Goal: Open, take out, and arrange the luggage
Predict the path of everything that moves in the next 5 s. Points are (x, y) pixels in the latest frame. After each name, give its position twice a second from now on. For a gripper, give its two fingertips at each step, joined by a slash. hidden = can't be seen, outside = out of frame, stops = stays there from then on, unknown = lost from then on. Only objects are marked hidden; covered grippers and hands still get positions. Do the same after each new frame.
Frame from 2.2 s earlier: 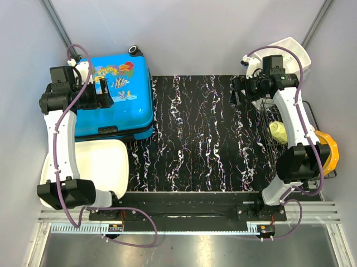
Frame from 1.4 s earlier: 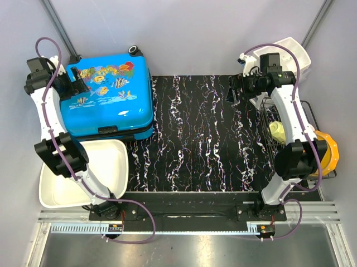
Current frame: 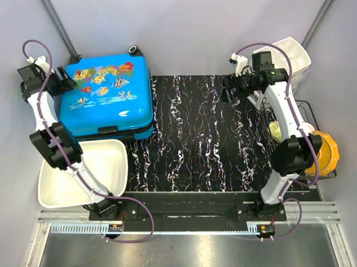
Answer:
blue suitcase with fish print: (107, 96) (108, 96) (108, 96) (108, 96) (110, 95) (130, 95) (149, 95) (157, 95) (167, 95) (152, 100) (155, 102)
robot's left gripper: (65, 90)/(78, 85) (101, 74)/(114, 75) (100, 77)/(113, 76) (64, 98)/(79, 91) (72, 96)/(84, 90) (98, 88)/(109, 84) (109, 86)/(121, 83) (119, 83)/(130, 80) (128, 82)/(140, 80) (104, 105)/(115, 101) (119, 80)/(129, 79)
robot's right gripper: (220, 101)/(234, 96) (216, 104)/(229, 99) (213, 105)/(226, 100) (195, 102)/(207, 99) (194, 102)/(205, 99) (196, 107)/(207, 103) (198, 111)/(204, 105) (201, 125)/(204, 119) (208, 131)/(210, 124) (182, 145)/(183, 138) (208, 120)/(212, 112)

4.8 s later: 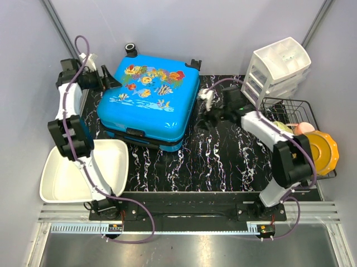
blue suitcase with fish print: (150, 101) (167, 104) (164, 105) (155, 102) stops
robot's left gripper: (113, 89)/(123, 86) (139, 76)/(149, 77) (112, 94)/(124, 89) (110, 113)/(122, 107) (108, 118)/(119, 111) (107, 130)/(118, 122) (107, 134)/(117, 124) (107, 132)/(115, 123) (116, 129)/(120, 125) (108, 127)/(112, 122) (111, 129)/(116, 124)
robot's right gripper: (196, 128)/(199, 121) (208, 129)/(211, 121) (192, 134)/(197, 127) (198, 115)/(204, 109) (205, 124)/(210, 120) (199, 123)/(204, 119) (199, 120)/(200, 119) stops

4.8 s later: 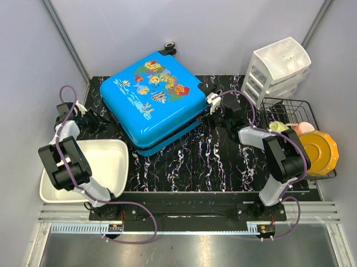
blue suitcase with fish print: (155, 102) (155, 102) (155, 100) (155, 97) (156, 96) (159, 95) stops
robot's left gripper: (108, 128)/(112, 124) (114, 129)/(117, 125) (113, 119)/(114, 118) (113, 115)/(114, 114) (113, 112)/(114, 111) (111, 106)/(119, 105) (93, 96)/(105, 91) (110, 116)/(121, 116) (130, 136)/(138, 140) (119, 116)/(130, 116) (110, 115)/(121, 111)
robot's right gripper: (200, 120)/(200, 120) (200, 119)/(200, 119) (209, 112)/(209, 112) (207, 107)/(207, 107) (202, 97)/(202, 97) (200, 91)/(200, 90) (207, 95)/(215, 90) (208, 105)/(215, 103) (203, 115)/(206, 114) (196, 131)/(198, 132) (183, 135)/(188, 135)

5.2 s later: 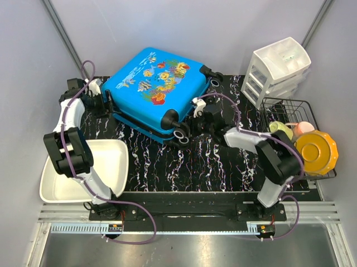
robot's left gripper: (110, 116)/(122, 111) (112, 112)/(125, 109) (105, 113)/(117, 107) (112, 116)/(122, 110) (109, 110)/(121, 106) (115, 113)/(128, 113) (123, 117)/(135, 120) (122, 118)/(134, 121) (122, 128)/(134, 131) (137, 142)/(146, 145) (145, 139)/(147, 139)
robot's right gripper: (180, 131)/(185, 129) (194, 118)/(200, 112) (171, 134)/(175, 127) (163, 137)/(167, 129) (191, 126)/(198, 118) (186, 129)/(193, 122) (187, 124)/(187, 124) (191, 123)/(191, 123) (193, 128)/(199, 122) (190, 130)/(200, 121) (171, 141)/(183, 130)

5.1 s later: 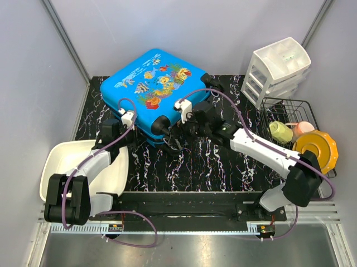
blue suitcase with fish print: (156, 97) (157, 97) (158, 97) (164, 98) (164, 98) (164, 98) (160, 98) (157, 97) stops
robot's left gripper: (146, 139)/(146, 139) (143, 138)/(143, 138) (141, 136)/(141, 136) (126, 129)/(131, 130) (150, 139)/(158, 142) (162, 140)/(163, 141) (134, 133)/(145, 135) (115, 114)/(129, 114) (129, 112)/(142, 117) stops
robot's right gripper: (168, 144)/(181, 132) (168, 141)/(174, 134) (177, 139)/(183, 131) (193, 138)/(199, 130) (193, 138)/(199, 130) (192, 138)/(198, 130) (176, 143)/(182, 136) (177, 133)/(188, 121) (193, 142)/(201, 134) (185, 129)/(192, 122) (185, 127)/(185, 127)

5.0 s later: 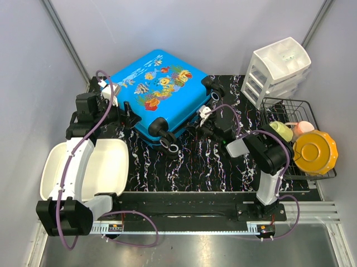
robot's left gripper: (128, 114)/(141, 118) (138, 114)/(151, 121) (169, 130)/(167, 151) (172, 126)/(165, 145) (172, 134)/(167, 144) (171, 134)/(166, 144) (167, 137)/(162, 147) (163, 138)/(157, 148) (160, 135)/(155, 145) stops
robot's right gripper: (185, 127)/(185, 127) (178, 134)/(178, 134) (177, 136)/(177, 136) (177, 136)/(177, 136) (178, 135)/(178, 135) (207, 109)/(207, 109) (208, 113)/(208, 113) (214, 112)/(214, 112) (215, 101)/(215, 101) (209, 91)/(209, 91) (197, 82)/(198, 80)

